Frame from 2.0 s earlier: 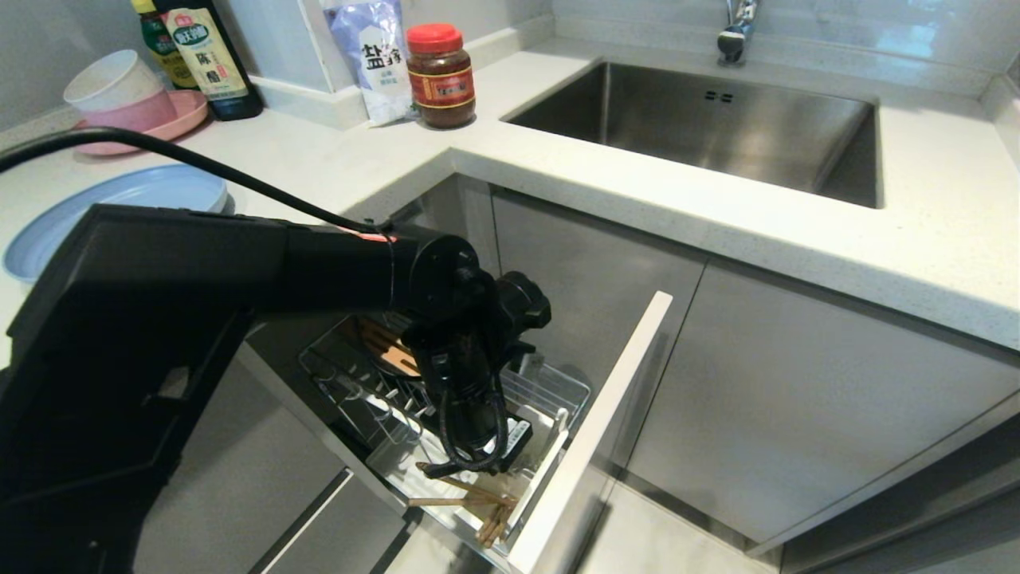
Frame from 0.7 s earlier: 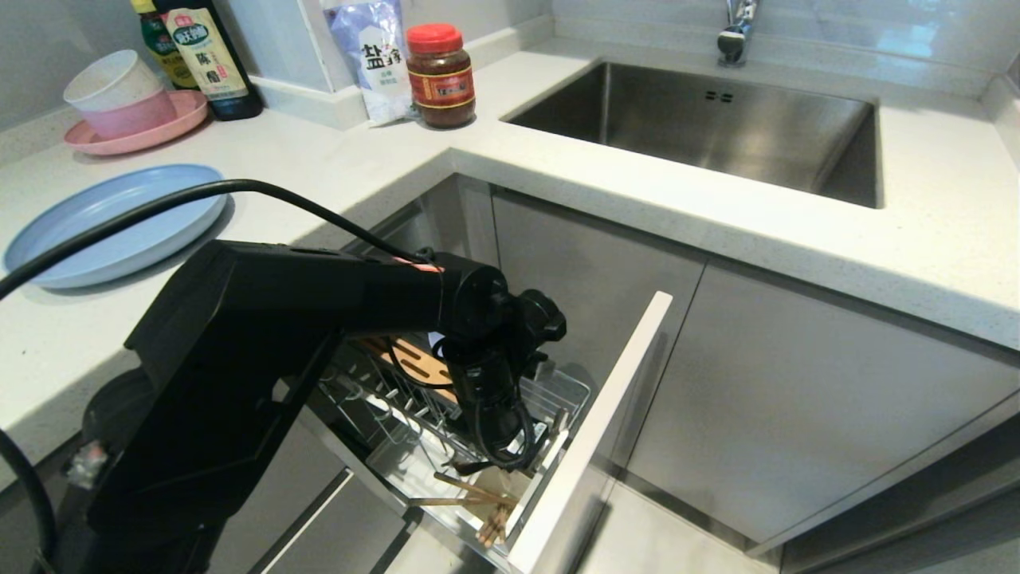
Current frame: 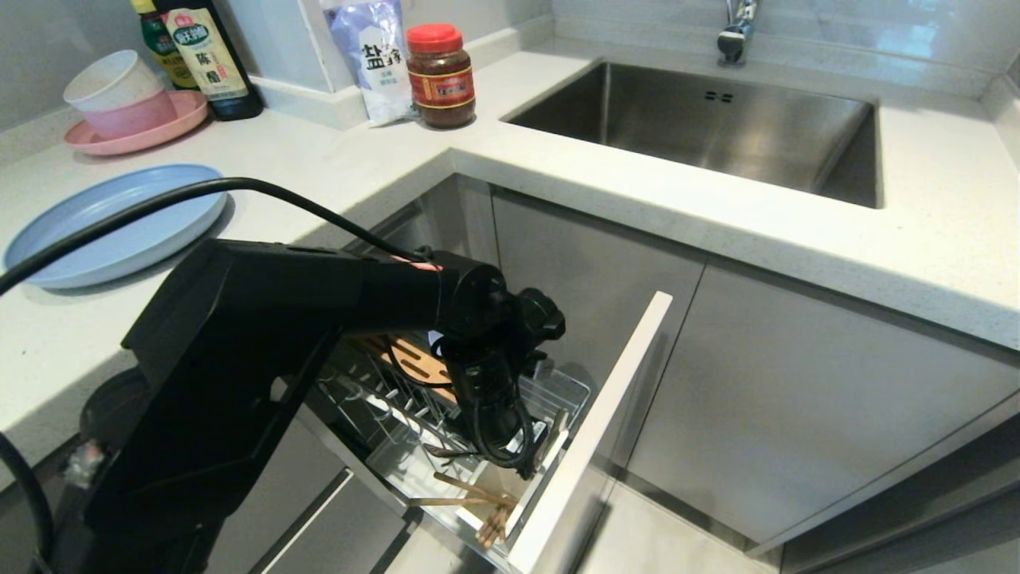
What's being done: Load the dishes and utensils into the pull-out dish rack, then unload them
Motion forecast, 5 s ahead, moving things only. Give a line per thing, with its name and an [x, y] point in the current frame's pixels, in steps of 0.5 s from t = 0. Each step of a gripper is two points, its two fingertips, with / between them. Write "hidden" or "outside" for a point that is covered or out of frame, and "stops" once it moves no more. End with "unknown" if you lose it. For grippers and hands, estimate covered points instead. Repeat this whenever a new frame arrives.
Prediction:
robot's left gripper: [494, 456]/[528, 476] [482, 438]/[538, 467] [467, 407]/[526, 432] [460, 374]/[461, 375] [356, 279]/[358, 279] [183, 153]/[185, 152] [132, 150]/[191, 144] [167, 179]/[260, 170] [186, 194]/[287, 186] [187, 197]/[291, 189] [197, 198]/[285, 192]

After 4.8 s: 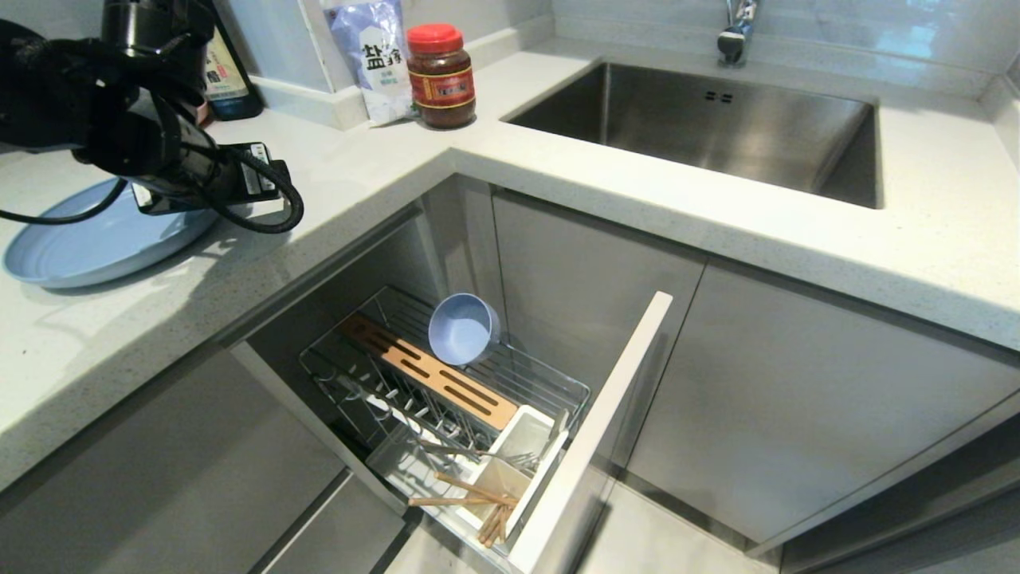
blue plate: [116, 226] [116, 226] [120, 221] [72, 243] [51, 226] [70, 166] [183, 135] [331, 184] [436, 258] [470, 325] [462, 352]
robot's left gripper: [188, 199]/[291, 190] [215, 198]/[268, 194] [236, 189]/[240, 188] [168, 171]/[173, 170] [118, 151]/[122, 150] [62, 6]/[66, 3] outside [332, 7]/[334, 3] [457, 141]/[459, 138] [478, 214]/[480, 211] [453, 276]/[454, 274]

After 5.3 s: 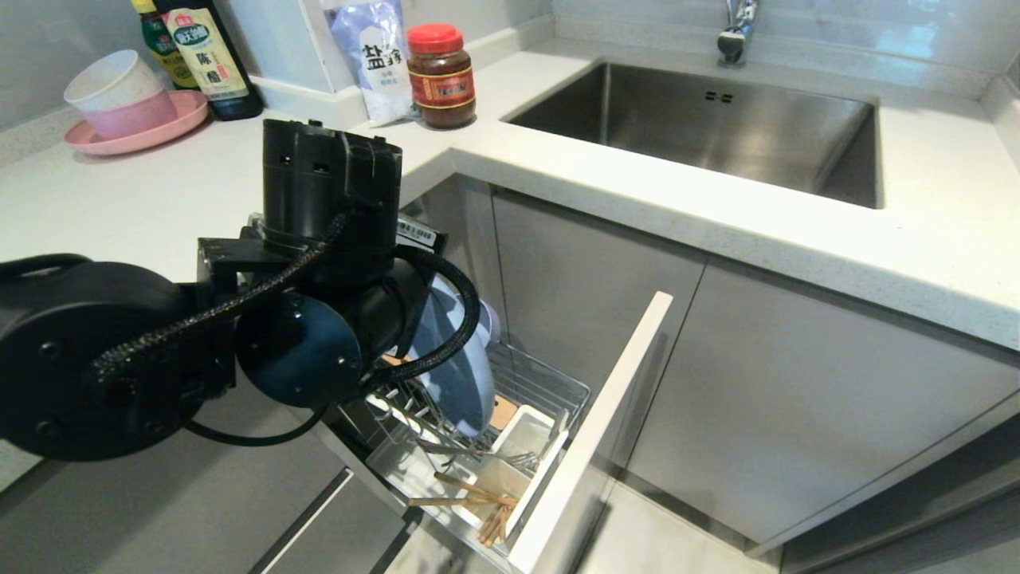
blue plate: [449, 354] [433, 348] [429, 360] [425, 372] [423, 368] [421, 360] [419, 352] [424, 367] [425, 372] [427, 378] [429, 386]
robot's left gripper: [427, 263]/[428, 260] [410, 265]/[411, 262] [405, 281]/[406, 278] [404, 297]/[405, 294] [407, 304]/[408, 301] [401, 294]/[402, 292] [391, 276]/[392, 274] [399, 290]/[400, 288] [404, 297]/[404, 295] [407, 310]/[407, 308] [407, 321]/[408, 319]

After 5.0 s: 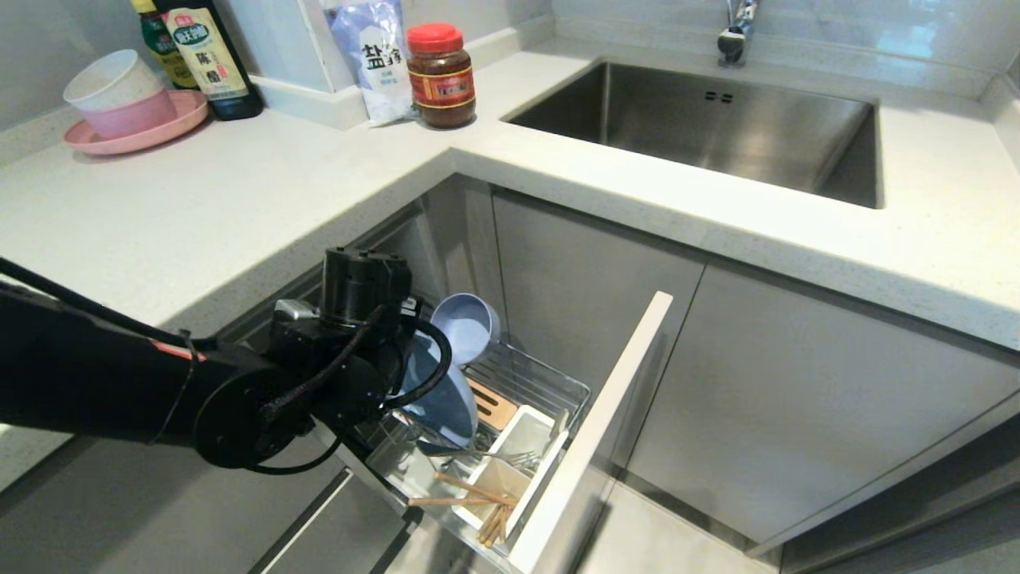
robot's left gripper: [407, 321]/[408, 319] [411, 329]/[411, 326] [407, 351]/[420, 316] [395, 347]/[417, 287] [376, 328]/[412, 257] [341, 326]/[408, 263] [204, 212]/[218, 202] outside outside outside outside

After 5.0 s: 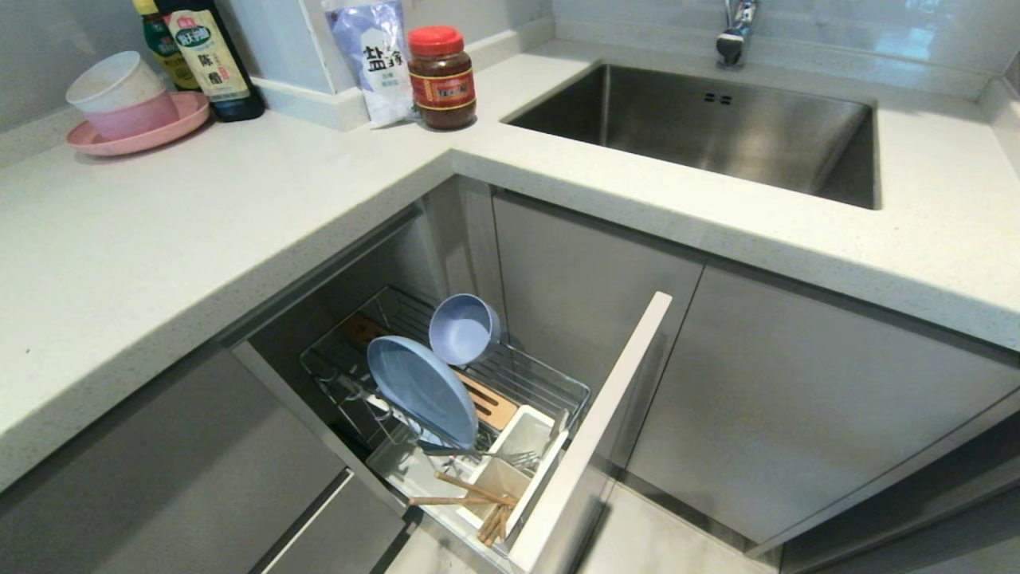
robot's left gripper: outside outside outside outside outside outside outside outside [312, 199]/[314, 198] [400, 332]/[407, 328] [397, 366]/[451, 334]

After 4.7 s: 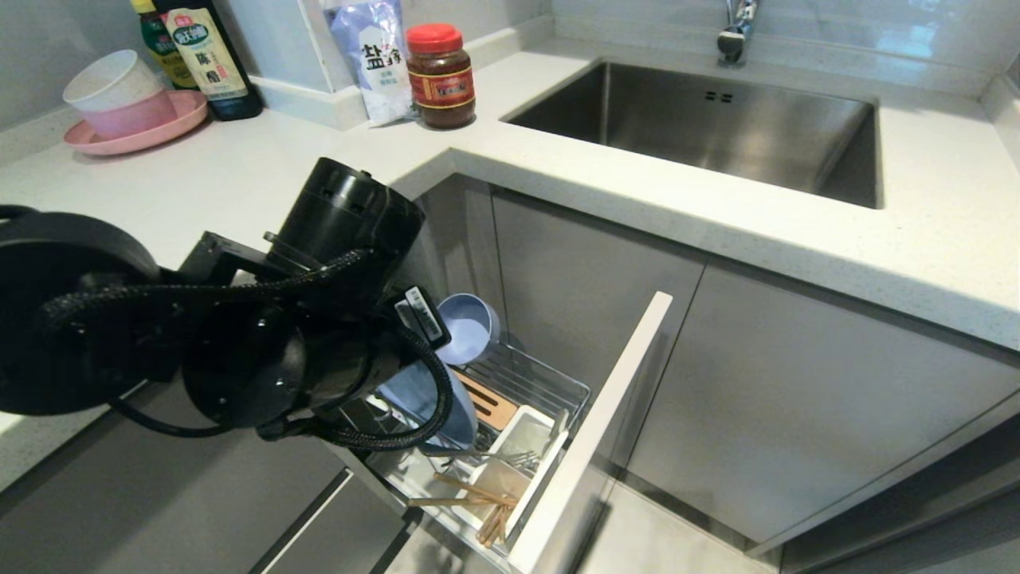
blue plate: [422, 392] [422, 392] [422, 392] [421, 391] [419, 391] [414, 385] [406, 376] [392, 364] [346, 333] [251, 274] [156, 215]
robot's left gripper: [400, 347]/[429, 332] [392, 375]/[453, 338] [391, 400]/[459, 357] [389, 406]/[459, 361] [408, 394]/[441, 373] [421, 384]/[431, 378] [414, 367]/[424, 361] [404, 330]/[409, 326] [426, 309]/[431, 305] [401, 270]/[405, 264] [83, 149]/[75, 136]

